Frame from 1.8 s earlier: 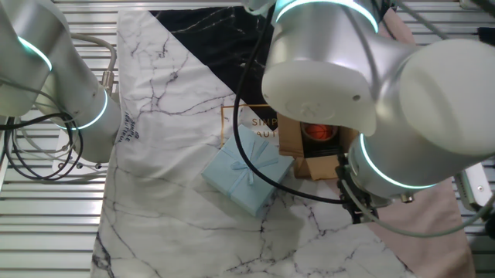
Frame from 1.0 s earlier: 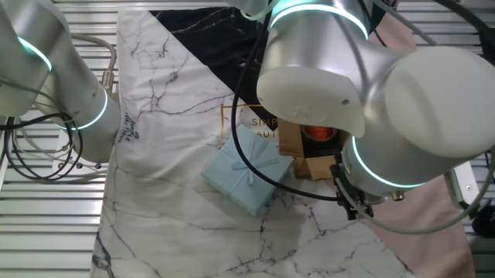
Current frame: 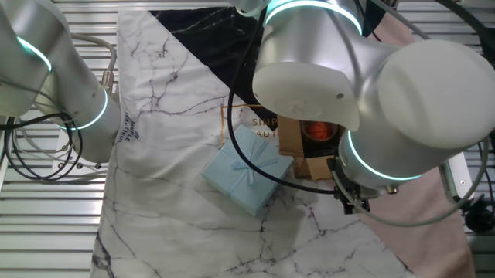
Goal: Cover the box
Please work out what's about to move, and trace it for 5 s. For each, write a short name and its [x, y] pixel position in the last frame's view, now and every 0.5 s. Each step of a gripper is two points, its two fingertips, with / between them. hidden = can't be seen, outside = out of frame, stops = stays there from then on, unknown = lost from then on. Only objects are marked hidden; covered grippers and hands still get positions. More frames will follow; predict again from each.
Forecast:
gripper: [341, 188]/[341, 188] [341, 185]/[341, 185] [340, 181]/[340, 181] [343, 174]/[343, 174] [343, 168]/[343, 168] [341, 161]/[341, 161] [341, 156]/[341, 156] [342, 150]/[342, 150] [341, 144]/[341, 144] [339, 142]/[339, 142] [336, 139]/[336, 139]

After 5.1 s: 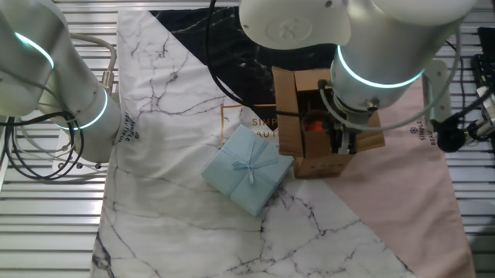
gripper: [335, 138]/[335, 138] [332, 136]/[332, 136] [329, 141]/[329, 141] [327, 140]/[327, 140] [325, 147]/[325, 147] [324, 149]/[324, 149] [323, 149]/[323, 149] [323, 149]/[323, 149] [325, 150]/[325, 150] [325, 150]/[325, 150] [327, 144]/[327, 144]

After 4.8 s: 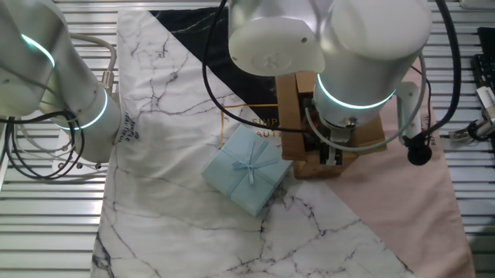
gripper: [325, 147]/[325, 147] [325, 141]/[325, 141] [326, 132]/[326, 132] stops

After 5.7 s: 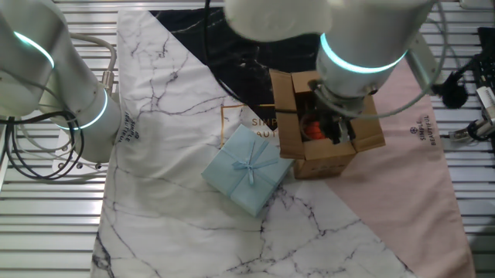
gripper: [326, 130]/[326, 130] [325, 129]/[325, 129] [326, 129]/[326, 129] [326, 129]/[326, 129] [326, 129]/[326, 129] [326, 129]/[326, 129] [327, 129]/[327, 129] [338, 120]/[338, 120] [349, 109]/[349, 109] [360, 109]/[360, 109] [367, 110]/[367, 110]

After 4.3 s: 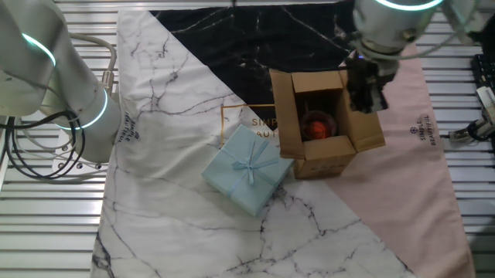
gripper: [355, 107]/[355, 107] [362, 111]/[362, 111] [367, 110]/[367, 110] [366, 110]/[366, 110] [367, 110]/[367, 110] [368, 110]/[368, 110] [366, 109]/[366, 109] [367, 109]/[367, 109] [377, 97]/[377, 97] [390, 95]/[390, 95] [400, 100]/[400, 100]

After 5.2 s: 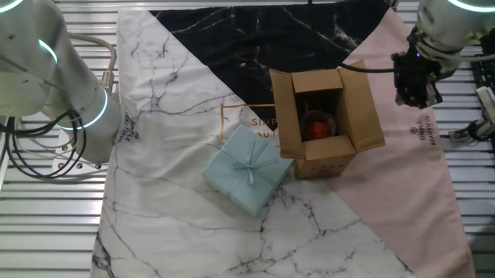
gripper: [400, 101]/[400, 101] [396, 105]/[396, 105] [391, 106]/[391, 106] [388, 107]/[388, 107] [384, 105]/[384, 105] [378, 108]/[378, 108] [376, 105]/[376, 105] [371, 105]/[371, 105] [366, 102]/[366, 102] [359, 99]/[359, 99] [354, 99]/[354, 99]

